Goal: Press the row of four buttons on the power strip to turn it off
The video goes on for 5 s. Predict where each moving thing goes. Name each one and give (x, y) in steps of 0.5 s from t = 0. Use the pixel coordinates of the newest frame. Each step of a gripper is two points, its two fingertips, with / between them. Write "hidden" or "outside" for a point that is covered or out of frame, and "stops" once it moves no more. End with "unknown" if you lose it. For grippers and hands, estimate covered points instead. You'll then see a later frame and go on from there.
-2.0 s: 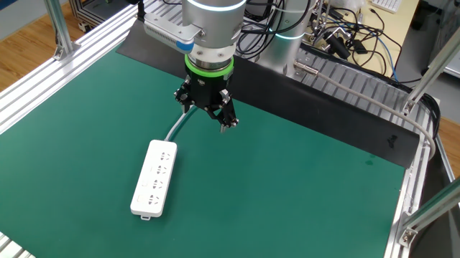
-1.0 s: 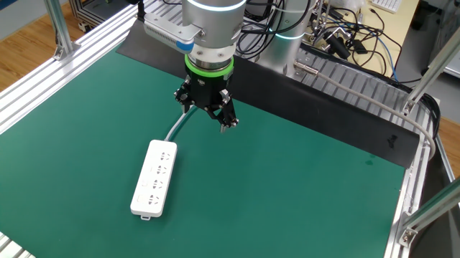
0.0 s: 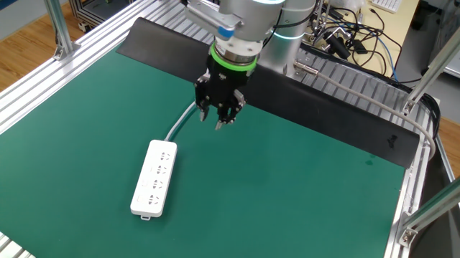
gripper: (218, 128)/(203, 119) (210, 124)/(209, 124) (199, 127)/(199, 127) (189, 126)/(189, 126) (177, 124)/(177, 124) (161, 126)/(161, 126) (158, 128)/(158, 128) (159, 134)/(159, 134) (159, 140)/(159, 140) (157, 143)/(157, 143) (152, 150)/(143, 147)

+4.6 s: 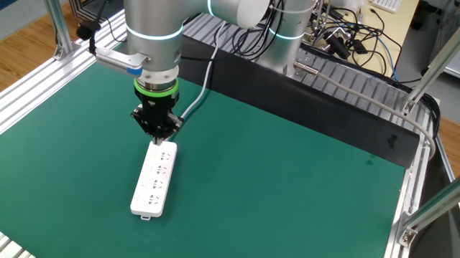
gripper: (158, 143)/(158, 143) (153, 147)/(147, 145) (157, 153)/(135, 146) (150, 148)/(129, 141) (148, 151)/(127, 145) (150, 153)/(129, 147) (151, 154)/(130, 148) (151, 154)/(130, 147) (149, 153)/(134, 149) (154, 155)/(130, 147) (154, 156)/(127, 147)

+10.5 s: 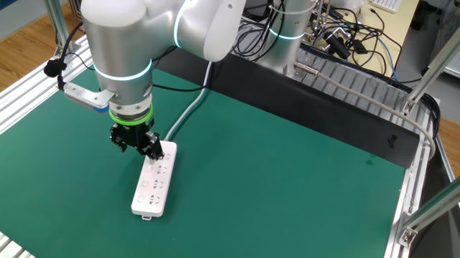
gripper: (151, 162)/(125, 150) (148, 162)/(123, 150) (137, 169)/(111, 158) (142, 168)/(115, 157) (144, 170)/(117, 160) (147, 169)/(120, 158) (148, 169)/(121, 158) (147, 167)/(121, 156) (147, 170)/(121, 158) (141, 180)/(114, 168) (144, 183)/(118, 170)

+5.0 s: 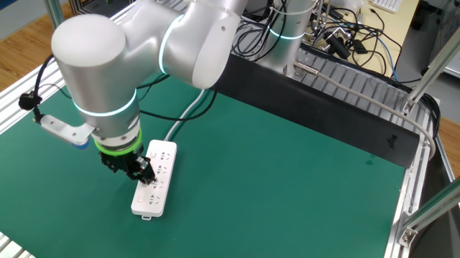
gripper: (144, 183)/(118, 170) (144, 181)/(117, 169) (143, 182)/(116, 169) (144, 181)/(117, 169) (143, 186)/(116, 173) (139, 193)/(112, 180) (141, 196)/(114, 183) (139, 199)/(112, 185) (139, 195)/(112, 181) (142, 181)/(115, 167) (153, 171)/(128, 154)

